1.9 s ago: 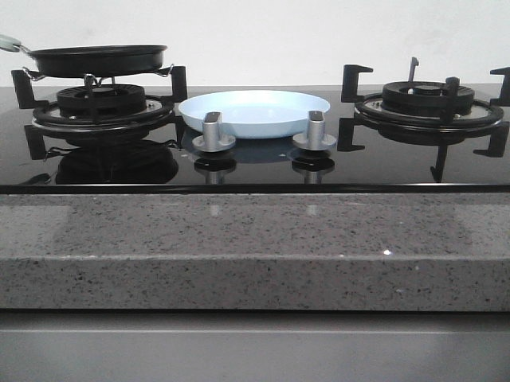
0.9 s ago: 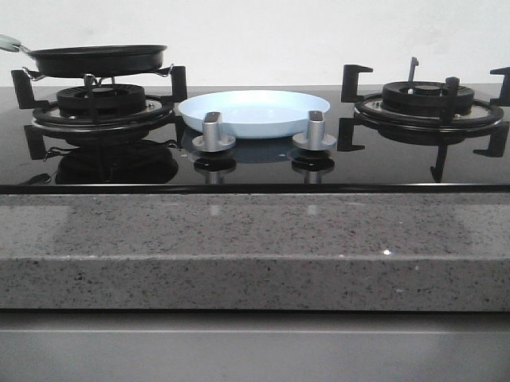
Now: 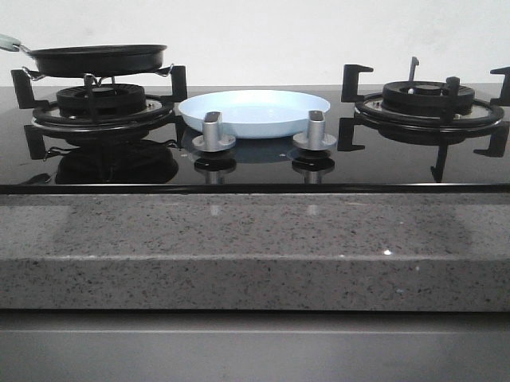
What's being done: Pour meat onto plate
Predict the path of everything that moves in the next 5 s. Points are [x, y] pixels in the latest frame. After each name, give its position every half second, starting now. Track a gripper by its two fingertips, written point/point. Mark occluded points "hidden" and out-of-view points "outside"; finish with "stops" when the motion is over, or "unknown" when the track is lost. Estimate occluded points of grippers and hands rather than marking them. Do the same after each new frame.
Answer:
light blue plate: [254, 113] [254, 113] [254, 113] [254, 113] [254, 113] [254, 113] [254, 113] [254, 113] [259, 115] [261, 112] [257, 54]
robot's right gripper: outside outside outside outside [485, 72]/outside [358, 104]/[391, 109] [326, 127]/[355, 130] [335, 130]/[363, 132] [339, 145]/[350, 146] [340, 139]/[343, 139] [352, 58]/[354, 59]

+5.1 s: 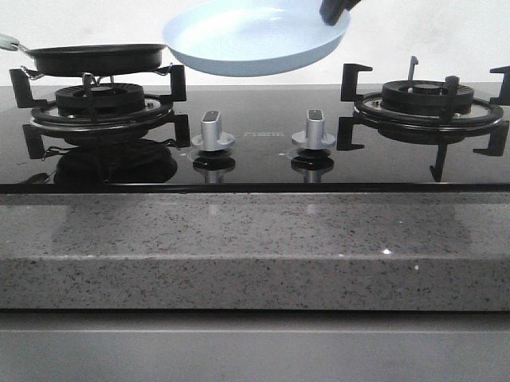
light blue plate: [256, 34] [254, 87] [255, 105] [256, 107] stops
black frying pan: [96, 60] [96, 60] [96, 60] [96, 60] [96, 60] [96, 60] [96, 60] [96, 59] [99, 54] [109, 19] [149, 6]
brown meat pieces: hidden hidden hidden hidden hidden hidden hidden hidden [96, 53] hidden [180, 16]
robot's left gripper: outside outside outside outside outside outside outside/[16, 24] [21, 69]/[32, 43] [29, 45]/[32, 35] outside outside
robot's right gripper: [352, 51]/[355, 52] [361, 96]/[364, 97] [364, 120]/[366, 120] stops

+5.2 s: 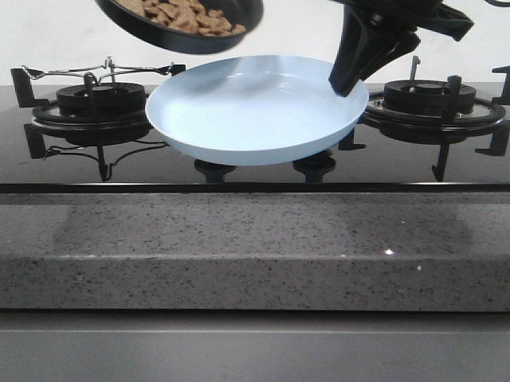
black frying pan: [178, 11] [202, 10] [213, 10] [220, 4] [194, 4] [143, 9] [127, 27] [111, 45] [101, 56] [96, 60] [96, 60]
brown meat pieces: [180, 16] [201, 24] [215, 69] [236, 121] stops
robot's left gripper: outside outside outside outside outside outside [1, 8]/outside [32, 46]/[34, 36] [19, 56]/[26, 22] outside outside

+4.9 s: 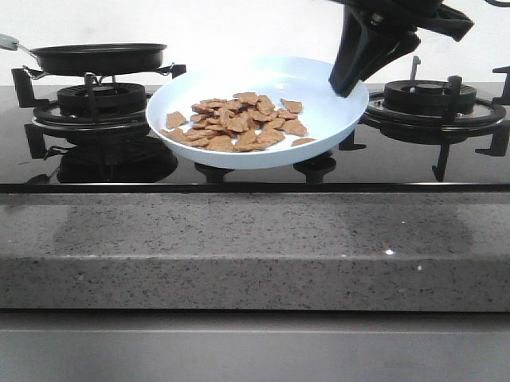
light blue plate: [257, 112] [257, 112] [257, 112] [257, 112] [278, 85] [294, 49] [261, 68] [262, 103] [262, 113] stops
brown meat pieces: [237, 123] [237, 123] [237, 123] [237, 123] [257, 92] [275, 52] [246, 68] [248, 103] [253, 114] stops
robot's right gripper: [365, 123]/[367, 124] [365, 123]/[367, 124] [365, 123]/[367, 124] [365, 123]/[367, 124] [368, 117]/[370, 118] [391, 69]/[393, 70] [343, 101]/[345, 102] [343, 128]/[345, 128] [337, 108]/[353, 116] [337, 13]/[357, 18] outside

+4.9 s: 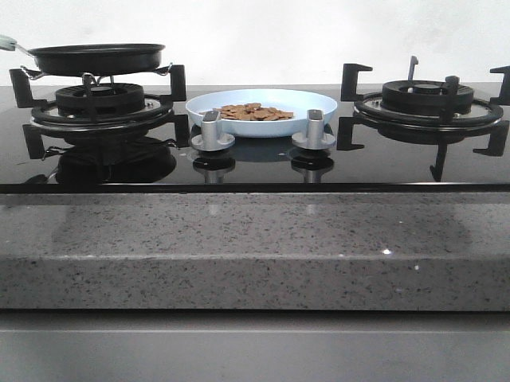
robot's right gripper: outside [495, 49]/outside outside outside outside stops

